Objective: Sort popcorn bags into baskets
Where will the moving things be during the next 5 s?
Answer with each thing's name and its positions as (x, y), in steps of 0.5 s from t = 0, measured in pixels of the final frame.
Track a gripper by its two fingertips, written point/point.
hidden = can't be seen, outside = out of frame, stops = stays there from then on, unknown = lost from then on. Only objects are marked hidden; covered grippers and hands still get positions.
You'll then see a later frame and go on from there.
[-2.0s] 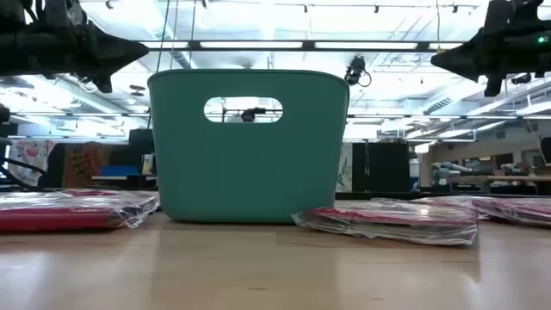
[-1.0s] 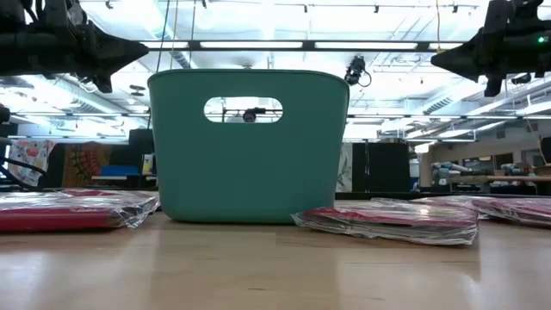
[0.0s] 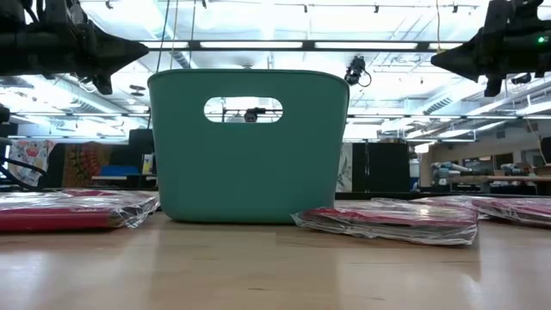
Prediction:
red popcorn bag: (62, 211) (62, 211) (62, 211) (62, 211) (62, 211) (62, 211) (62, 211) (62, 211) (62, 210) (60, 201) (56, 186)
robot's left gripper: (147, 49)/(147, 48) (146, 42)/(146, 41) (140, 29)/(139, 28) (147, 89)/(147, 88) (131, 143)/(134, 133) (91, 144)/(93, 124) (33, 168)/(17, 150) (64, 195)/(43, 184) (62, 216)/(40, 210) (51, 218)/(41, 215) (22, 190)/(22, 190)
robot's right gripper: (430, 60)/(430, 61) (430, 60)/(430, 61) (430, 60)/(430, 61) (430, 56)/(431, 57) (429, 33)/(428, 35) (413, 30)/(413, 31) (409, 44)/(408, 45) stops

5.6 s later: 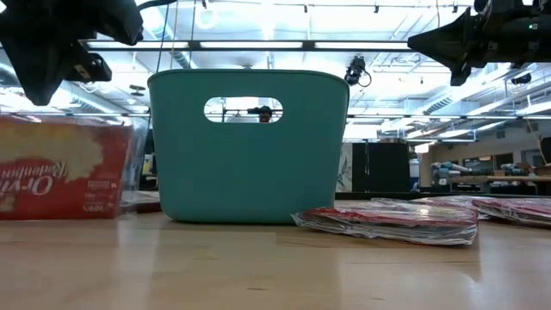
red popcorn bag: (52, 169) (53, 192) (53, 206) (53, 206) (50, 207) (47, 207) (42, 208) (35, 208) (27, 208) (22, 205) (22, 186)
robot's left gripper: (41, 105)/(41, 105) (75, 123)/(67, 117) (44, 182)/(25, 176) (50, 201)/(33, 193) (41, 185)/(27, 175) outside (20, 203)/outside (2, 208)/outside outside outside outside

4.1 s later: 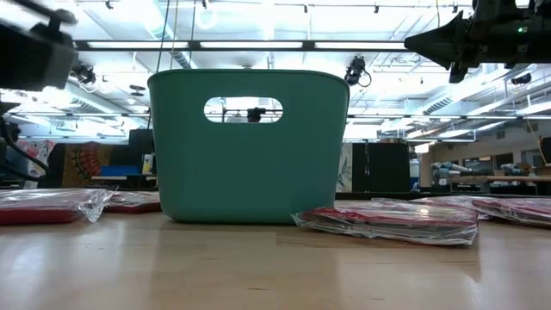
red popcorn bag: (26, 208) (20, 204) (26, 171) (74, 111) (166, 90) (230, 101) (237, 119) hidden hidden hidden hidden
robot's left gripper: outside outside outside (54, 82)/(53, 82) (170, 66)/(169, 66) (208, 91)/(206, 92) (230, 119)/(227, 120) (238, 109)/(223, 116) (157, 104)/(151, 103) (48, 168)/(44, 169) (53, 183)/(48, 191)

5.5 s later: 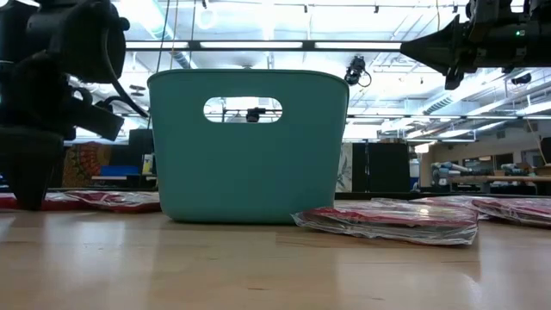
red popcorn bag: (33, 201) (35, 202) (36, 202) (36, 193) (52, 146) (107, 92) (184, 94) (231, 95) hidden hidden hidden
robot's left gripper: (38, 204)/(33, 214) (40, 199)/(37, 205) (42, 206)/(38, 215) (25, 209)/(25, 210) (40, 137)/(40, 137) (134, 56)/(134, 56) (211, 46)/(211, 46) (218, 103)/(217, 104) (232, 114)/(221, 121) (213, 88)/(203, 92) (184, 150)/(178, 153)

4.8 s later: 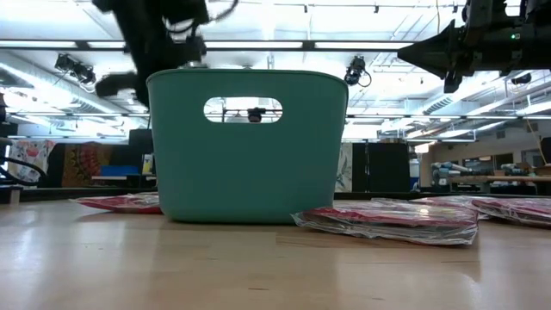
red popcorn bag: (169, 197) (169, 197) (169, 197) (169, 197) (170, 187) (175, 146) (229, 86) hidden hidden hidden hidden
robot's left gripper: (187, 129)/(179, 132) (187, 163)/(181, 168) (193, 179)/(185, 189) (190, 194)/(185, 203) (179, 189)/(179, 190) (174, 134)/(174, 135) (218, 73)/(217, 74) (222, 99)/(220, 101) (236, 96)/(222, 110) (202, 57)/(196, 61) (148, 108)/(146, 108)
robot's right gripper: (397, 53)/(397, 54) (397, 52)/(397, 53) (397, 51)/(397, 52) (397, 51)/(397, 53) (397, 50)/(397, 52) (397, 51)/(397, 53) (397, 52)/(397, 53) (397, 52)/(397, 53) (396, 57)/(396, 58) (373, 58)/(373, 59) (367, 73)/(367, 74)

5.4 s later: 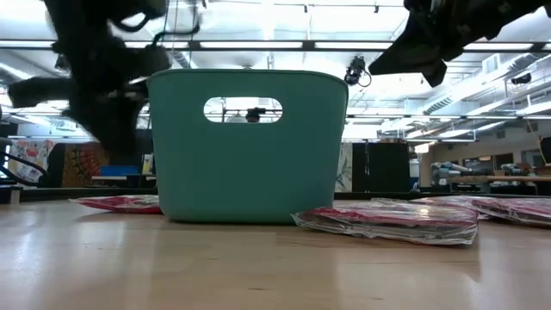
red popcorn bag: (133, 204) (133, 204) (133, 204) (133, 204) (136, 204) (141, 203) (144, 194) (142, 172) (142, 151) (148, 133) (152, 122)
green plastic basket: (248, 146) (248, 146) (248, 146) (248, 146) (249, 146) (250, 146) (251, 146) (253, 146) (256, 146) (260, 146) (263, 146)
red popcorn bag: (387, 221) (387, 221) (387, 221) (387, 221) (387, 221) (387, 221) (388, 221) (389, 221) (391, 221) (397, 222) (401, 223)
robot's left gripper: (133, 155)/(121, 159) (118, 184)/(106, 190) (107, 174)/(101, 176) (91, 169)/(60, 179) (100, 195)/(67, 211) (115, 201)/(88, 217) (88, 210)/(87, 210) (88, 149)/(88, 149) (108, 109)/(108, 109) (115, 80)/(115, 80) (126, 54)/(126, 54)
robot's right gripper: (370, 71)/(370, 71) (365, 65)/(365, 66) (362, 60)/(362, 60) (361, 60)/(361, 60) (360, 58)/(361, 58) stops

